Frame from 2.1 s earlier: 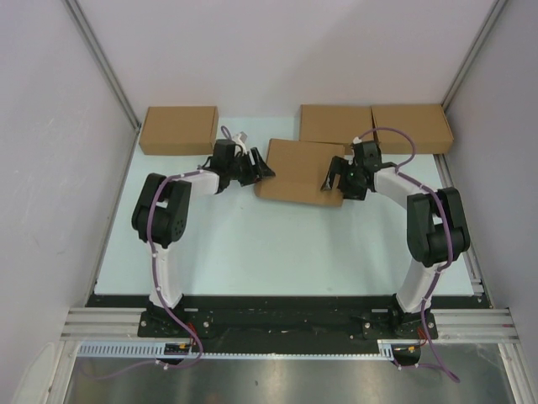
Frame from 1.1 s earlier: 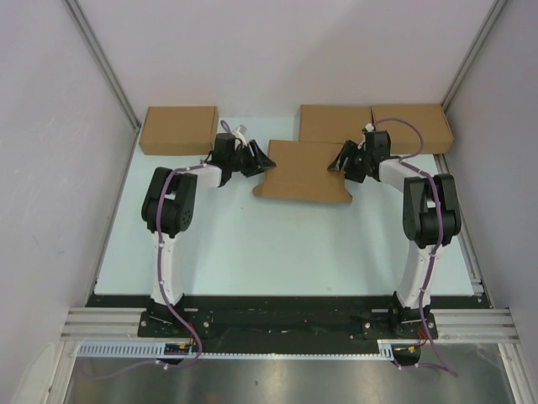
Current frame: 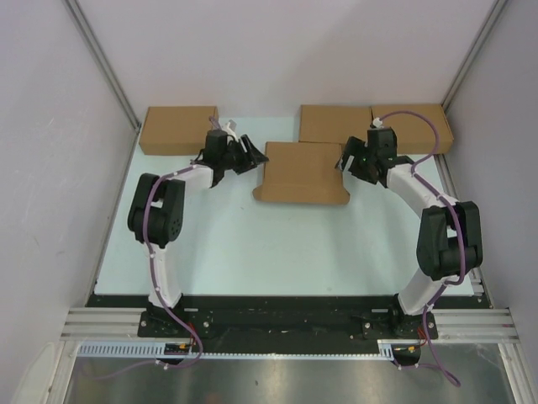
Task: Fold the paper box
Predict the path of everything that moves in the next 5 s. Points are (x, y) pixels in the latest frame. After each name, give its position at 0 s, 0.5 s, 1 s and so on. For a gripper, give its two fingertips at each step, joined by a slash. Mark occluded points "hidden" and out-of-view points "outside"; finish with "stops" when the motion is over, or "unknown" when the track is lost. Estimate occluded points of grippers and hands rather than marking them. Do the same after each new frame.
robot's left gripper: (257, 165)/(267, 159) (298, 154)/(307, 151) (302, 169)/(311, 166) (302, 168)/(312, 166) (302, 169)/(311, 166) (302, 169)/(311, 167) (302, 169)/(311, 167) (300, 168)/(309, 166) (299, 168)/(308, 166) stops
robot's right gripper: (337, 167)/(358, 175) (344, 176)/(364, 185) (348, 179)/(366, 190) (350, 181)/(359, 187) (351, 193)/(354, 195) (344, 196)/(348, 198) (345, 197)/(348, 199) (344, 203)/(348, 204) (348, 199)/(353, 200) (351, 213)/(364, 214) (340, 208)/(354, 208)

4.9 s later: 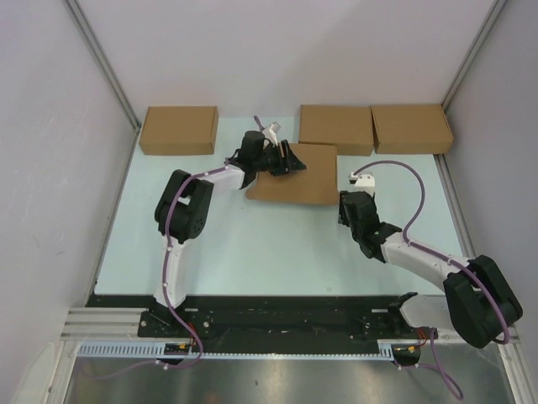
robot's left gripper: (295, 169)/(304, 167) (290, 169)/(299, 167) (284, 168)/(294, 165) (284, 168)/(293, 165) (283, 168)/(292, 165) (282, 167)/(291, 164) (281, 167)/(290, 164) (278, 166)/(288, 162) (268, 168)/(278, 164) (236, 164)/(250, 157) (240, 165)/(258, 158)
robot's right gripper: (345, 208)/(358, 208) (355, 199)/(366, 203) (339, 197)/(344, 200) (335, 198)/(339, 200) (335, 199)/(339, 201) (334, 199)/(338, 201) (334, 200)/(338, 202) (334, 198)/(338, 200) (337, 196)/(342, 199) (335, 179)/(349, 184) (332, 160)/(348, 168)

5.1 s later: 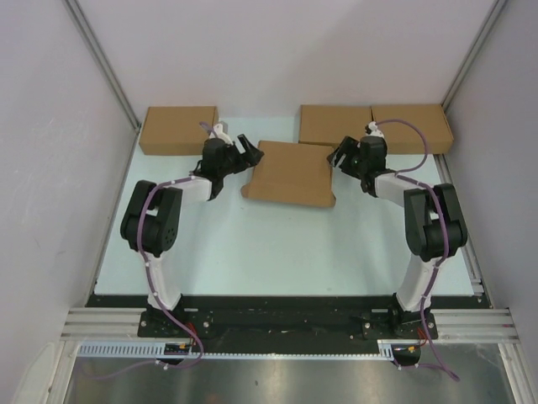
brown paper box with flaps: (293, 173) (293, 173) (300, 188) (302, 197) (301, 191) (301, 189) (302, 189) (304, 190) stops
robot's left gripper: (243, 160)/(261, 153) (256, 164)/(271, 159) (264, 177)/(276, 174) (267, 185)/(277, 183) (268, 181)/(278, 179) (269, 178)/(279, 176) (271, 182)/(282, 180) (269, 159)/(284, 158) (260, 174)/(275, 172) (259, 238)/(268, 236) (267, 241)/(275, 237)
robot's right gripper: (330, 157)/(345, 165) (325, 163)/(337, 170) (332, 184)/(341, 189) (333, 193)/(341, 198) (332, 189)/(340, 193) (331, 185)/(339, 190) (330, 189)/(344, 195) (333, 191)/(350, 197) (336, 181)/(353, 187) (337, 167)/(346, 169) (336, 165)/(344, 166)

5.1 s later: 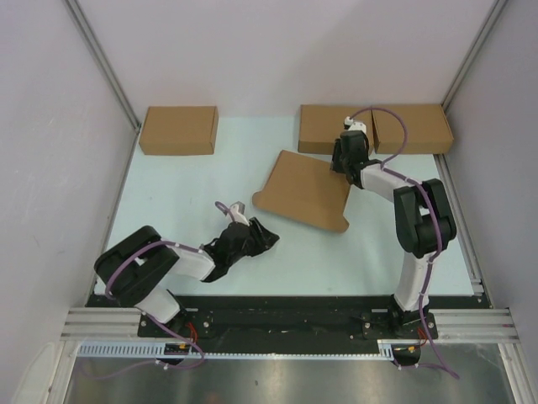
brown paper box with flaps: (307, 191) (308, 183) (297, 184) (280, 194) (282, 199) (279, 205) (275, 207) stops
robot's left gripper: (269, 239)/(277, 236) (273, 235)/(282, 231) (275, 225)/(285, 220) (267, 216)/(278, 210) (261, 213)/(272, 207) (253, 217)/(265, 212) (246, 219)/(259, 214) (242, 219)/(256, 214) (208, 194)/(220, 183) (228, 159)/(237, 151) (244, 156)/(251, 149)
robot's right gripper: (335, 162)/(344, 163) (334, 161)/(343, 162) (321, 168)/(330, 169) (303, 187)/(311, 187) (294, 224)/(302, 224) (297, 218)/(307, 218) (300, 214)/(310, 214) (306, 207)/(317, 208) (331, 226)/(342, 227) (307, 253)/(317, 252) (290, 255)/(298, 255)

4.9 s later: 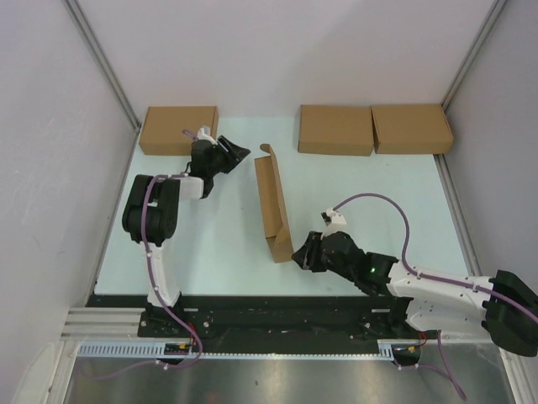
brown paper box with flaps: (275, 207) (275, 208) (275, 209) (276, 212) (277, 211) (282, 206) (284, 204) (288, 202) (291, 199) (294, 196) (295, 195)
robot's left gripper: (241, 158)/(248, 151) (258, 156)/(265, 150) (265, 164)/(271, 159) (263, 168)/(270, 163) (260, 175)/(267, 170) (256, 178)/(263, 173) (261, 157)/(268, 153) (278, 168)/(282, 165) (278, 174)/(282, 171) (262, 183)/(268, 178) (258, 164)/(266, 159)
robot's right gripper: (293, 255)/(301, 255) (292, 249)/(300, 250) (299, 239)/(306, 240) (301, 271)/(305, 270) (287, 265)/(289, 265) (295, 250)/(298, 250) (296, 252)/(299, 252) (305, 244)/(308, 244) (310, 240)/(315, 241) (322, 236)/(334, 238) (337, 176)/(349, 181)

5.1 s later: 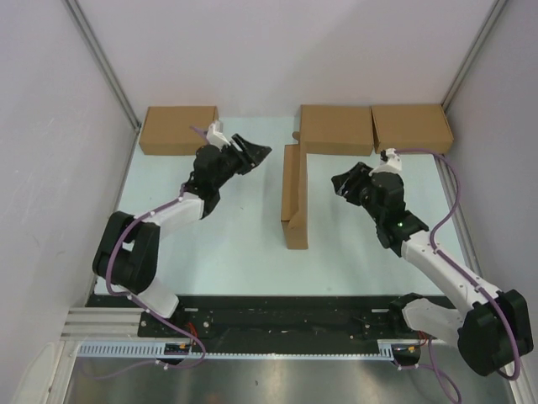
robot's left gripper: (261, 154)/(270, 149) (276, 166)/(288, 166) (272, 172)/(288, 175) (286, 173)/(301, 177) (293, 175)/(309, 180) (293, 176)/(308, 180) (287, 177)/(302, 180) (285, 178)/(300, 180) (280, 178)/(295, 180) (276, 179)/(292, 181) (268, 178)/(285, 180)
robot's right gripper: (335, 177)/(347, 183) (331, 181)/(343, 186) (327, 176)/(339, 181) (326, 177)/(338, 182) (325, 179)/(337, 184) (325, 180)/(337, 186) (325, 179)/(338, 183) (330, 194)/(344, 195) (332, 236)/(347, 236) (330, 236)/(346, 236) (328, 239)/(344, 239)

